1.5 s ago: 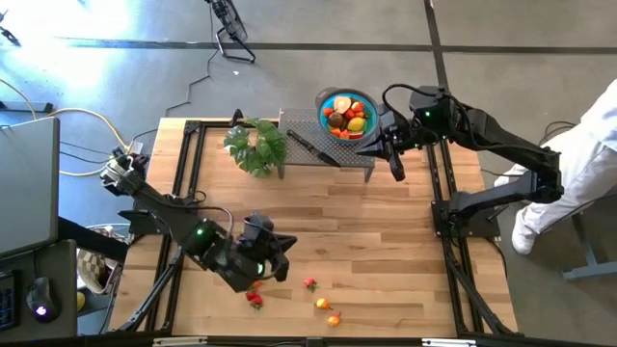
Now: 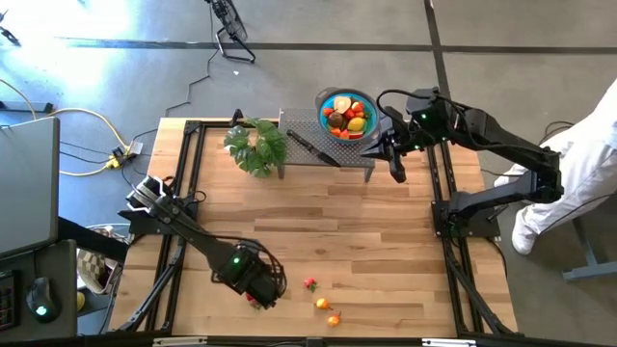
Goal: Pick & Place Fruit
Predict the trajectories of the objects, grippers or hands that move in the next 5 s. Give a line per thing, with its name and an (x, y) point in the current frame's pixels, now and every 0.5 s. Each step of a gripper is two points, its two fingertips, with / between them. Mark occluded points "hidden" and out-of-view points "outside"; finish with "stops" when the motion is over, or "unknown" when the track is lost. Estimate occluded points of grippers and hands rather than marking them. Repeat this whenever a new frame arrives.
light green toy fruit piece: hidden hidden hidden hidden hidden hidden hidden hidden hidden (269, 254) (286, 242)
robot's left gripper: (246, 276)/(260, 276) (243, 277)/(270, 276) (244, 277)/(270, 273) (245, 277)/(269, 273) (247, 272)/(270, 268) (249, 270)/(267, 267) (250, 269)/(264, 266) (250, 268)/(264, 266) (253, 262)/(268, 260) (260, 259)/(274, 259) (288, 242)/(299, 246)

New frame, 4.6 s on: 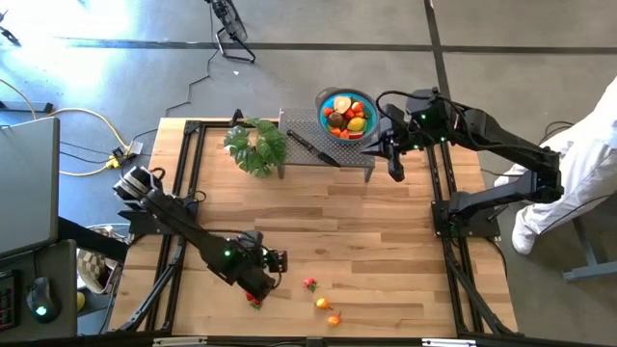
light green toy fruit piece: (269, 254) (290, 239) (316, 216) (332, 186) (336, 176) stops
robot's left gripper: (264, 259)/(278, 259) (291, 239)/(301, 244) (318, 213)/(326, 223) (338, 182)/(342, 190) stops
robot's right gripper: (360, 152)/(360, 151) (360, 158)/(360, 158) (359, 164)/(359, 164) (363, 174)/(363, 174) (353, 178)/(353, 178) (351, 187)/(347, 172) (345, 197)/(337, 164) (336, 204)/(327, 172) (333, 198)/(327, 176) (332, 193)/(329, 183) (331, 191)/(329, 184)

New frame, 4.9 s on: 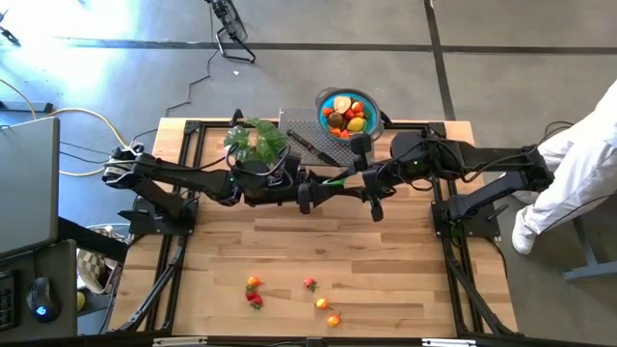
light green toy fruit piece: (335, 179) (335, 179) (337, 179) (344, 166) (351, 151) (359, 135) (358, 123) (357, 120) (358, 121) (360, 123) (361, 126)
robot's left gripper: (341, 181)/(343, 187) (341, 181)/(343, 187) (341, 173)/(344, 179) (342, 168)/(344, 178) (339, 145)/(342, 154) (337, 133)/(338, 141) (329, 110)/(333, 118) (328, 108)/(332, 116) (328, 109)/(332, 117) (328, 111)/(333, 120) (332, 127)/(336, 134)
robot's right gripper: (332, 192)/(329, 183) (331, 191)/(329, 184) (332, 190)/(330, 183) (333, 188)/(331, 181) (347, 176)/(346, 169) (354, 146)/(354, 139) (351, 128)/(352, 122) (353, 125)/(354, 120) (354, 123)/(358, 112) (354, 130)/(357, 114) (354, 142)/(354, 133)

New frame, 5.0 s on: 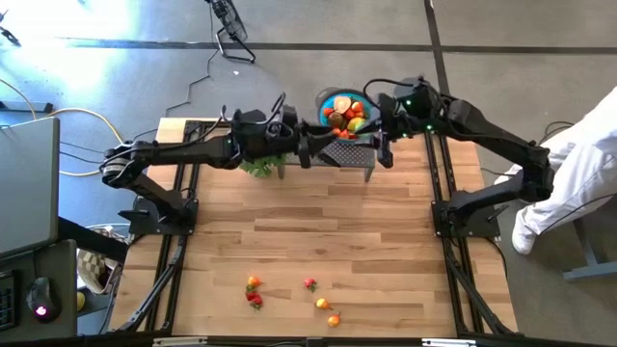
robot's left gripper: (333, 129)/(336, 136) (334, 169)/(336, 174) (322, 215)/(323, 217) (294, 244)/(294, 244) (279, 268)/(279, 268) (261, 285)/(261, 285) (256, 284)/(256, 284) (233, 287)/(243, 298) (239, 280)/(254, 294) (241, 281)/(257, 292) (243, 279)/(259, 290)
robot's right gripper: (353, 143)/(354, 135) (356, 171)/(356, 168) (371, 179)/(371, 179) (373, 179)/(373, 179) (373, 173)/(373, 173) stops

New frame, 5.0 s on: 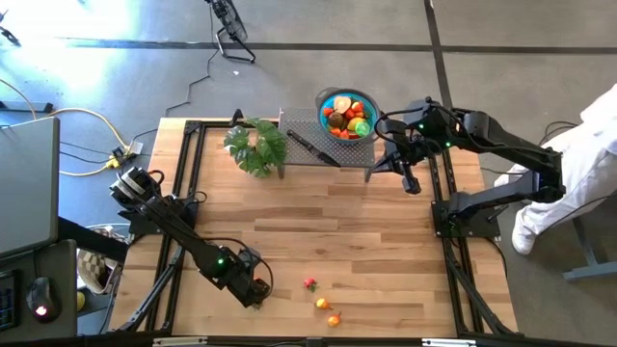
robot's left gripper: (243, 279)/(259, 290) (240, 275)/(256, 286) (241, 275)/(257, 286) (244, 280)/(260, 290) (247, 276)/(262, 286) (250, 279)/(259, 284) (251, 280)/(258, 284) (261, 267)/(268, 270) (283, 269)/(289, 272) (271, 263)/(278, 266) (269, 262)/(280, 266)
robot's right gripper: (371, 172)/(371, 171) (371, 172)/(371, 171) (371, 172)/(371, 171) (371, 172)/(371, 171) (371, 172)/(371, 171) (367, 171)/(367, 171) (372, 172)/(371, 172) (379, 170)/(379, 169) (384, 171)/(384, 171) stops

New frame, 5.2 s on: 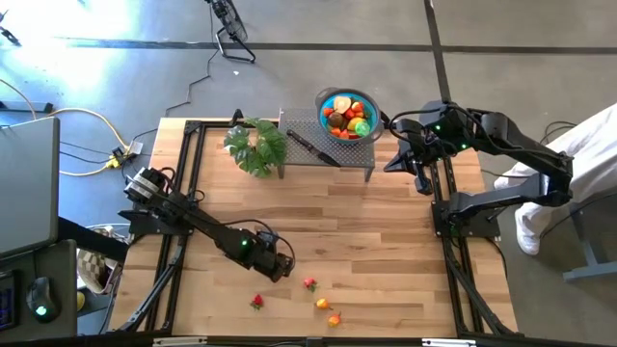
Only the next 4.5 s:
robot's left gripper: (270, 259)/(282, 263) (259, 255)/(272, 259) (251, 250)/(265, 253) (252, 251)/(265, 254) (256, 252)/(269, 256) (257, 259)/(267, 267) (255, 253)/(263, 263) (263, 245)/(271, 256) (267, 241)/(275, 251) (267, 251)/(276, 261)

